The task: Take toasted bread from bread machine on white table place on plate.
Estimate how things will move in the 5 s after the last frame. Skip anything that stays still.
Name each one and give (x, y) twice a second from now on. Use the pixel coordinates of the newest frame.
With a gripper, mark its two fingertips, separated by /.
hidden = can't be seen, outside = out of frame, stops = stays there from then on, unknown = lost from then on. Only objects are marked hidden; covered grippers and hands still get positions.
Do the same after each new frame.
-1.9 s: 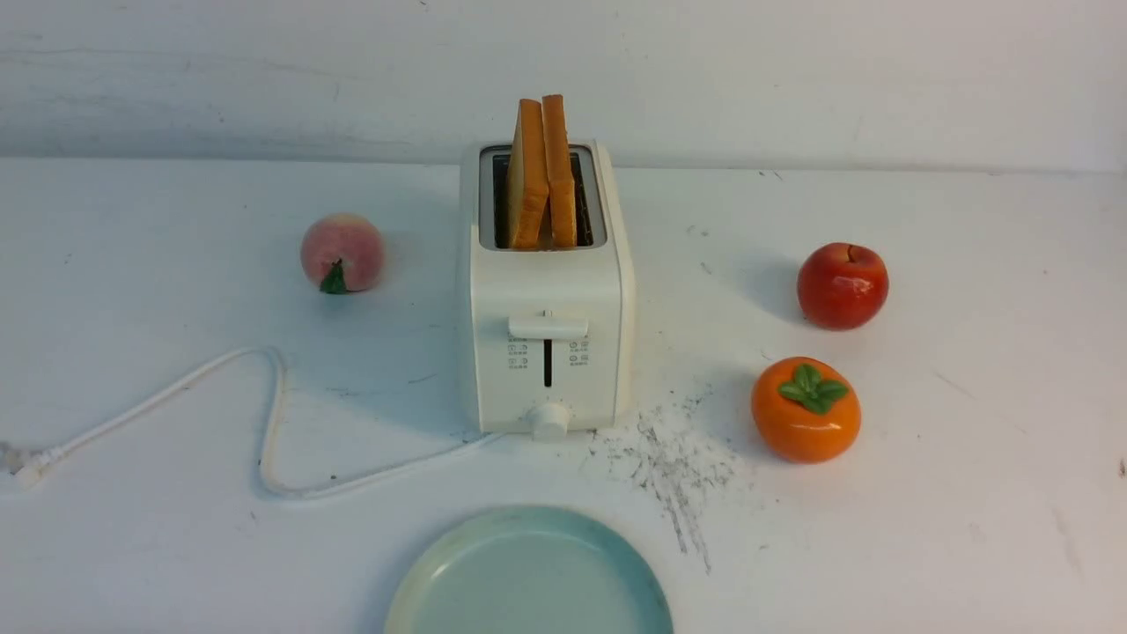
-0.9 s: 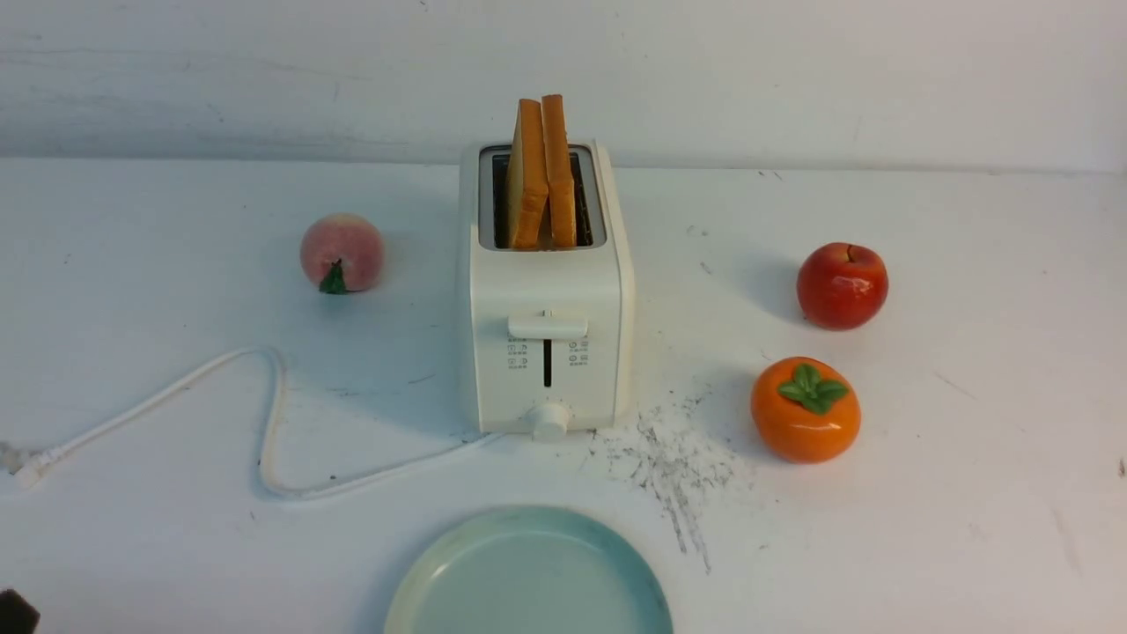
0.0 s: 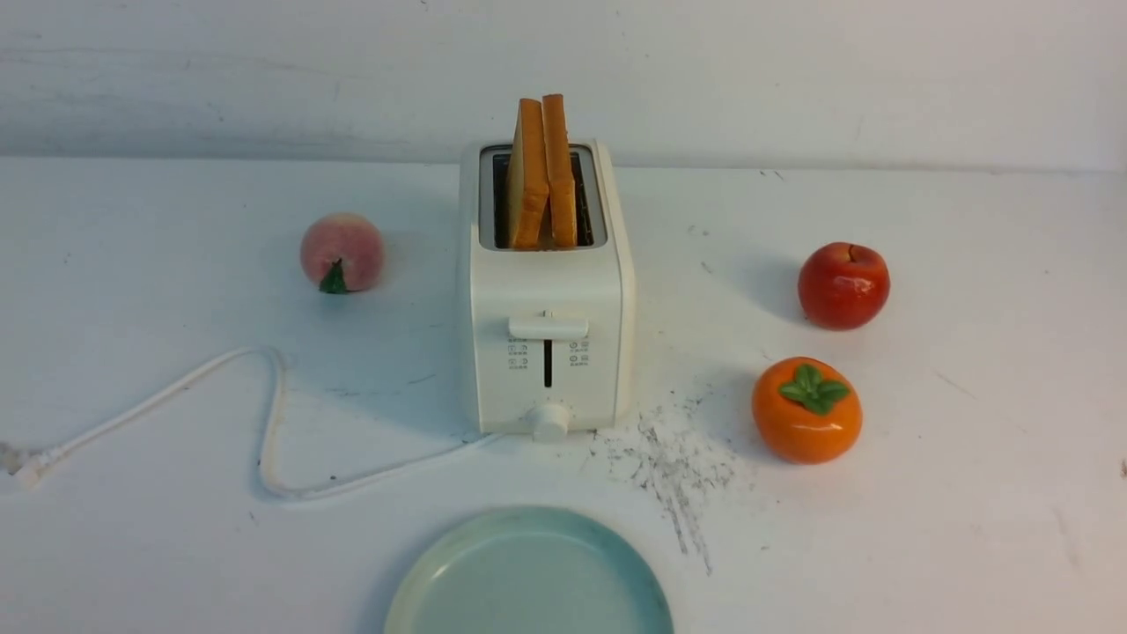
toast slice: (527, 178) (527, 178) (527, 178) (527, 178) (523, 177) (516, 174) (465, 111) (433, 158) (530, 500) (567, 590) (558, 589)
robot's left gripper: outside outside (302, 212)/(302, 212) (476, 208)/(489, 211) (502, 201)/(570, 215) (510, 192)/(525, 197) (483, 88)/(497, 92) (273, 81)/(293, 87) (459, 513)/(471, 523) (512, 582)/(522, 591) (475, 581)/(485, 590)
robot's right gripper: outside outside outside outside outside outside outside outside outside (1125, 530)/outside (1122, 530)/outside

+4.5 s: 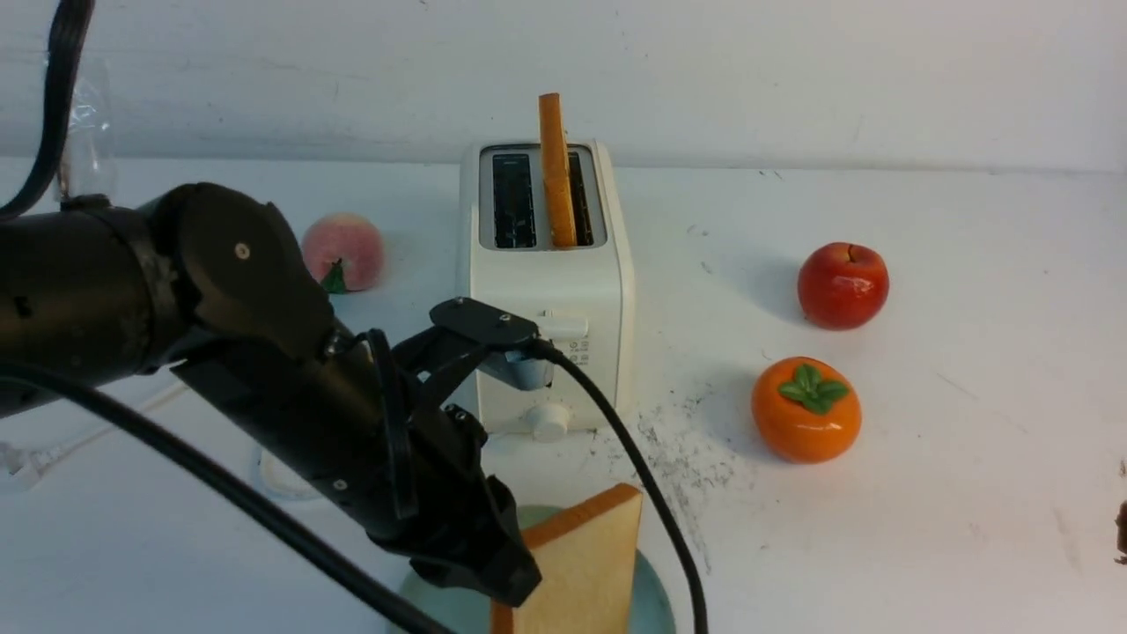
toast slice: (567, 590) (558, 589) (548, 587) stops
toast slice: (557, 173) (557, 173) (557, 173) (557, 173) (557, 173) (557, 173) (583, 162) (627, 144) (563, 583) (562, 590) (561, 597)
robot's left gripper: (512, 582)/(522, 591) (475, 581)/(485, 590) (452, 528)/(497, 561) (210, 335)/(210, 335) outside outside outside outside outside outside outside
robot's right gripper: (1125, 530)/outside (1122, 530)/outside (1112, 515)/outside (1011, 367)/(1027, 368) (727, 268)/(746, 269) (538, 180)/(604, 170) (583, 145)/(598, 141) (667, 103)/(683, 95) (605, 546)/(612, 535) (552, 558)/(564, 547) (598, 540)/(641, 491)

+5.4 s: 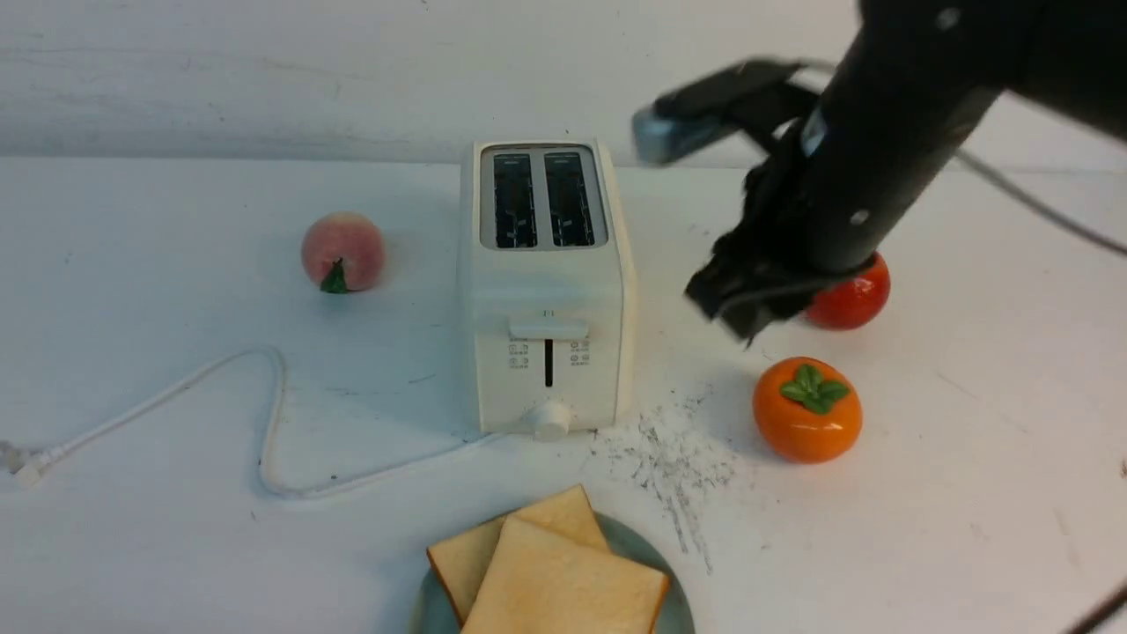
robot's right gripper: (733, 326)/(765, 305) outside outside outside outside outside outside outside outside outside outside

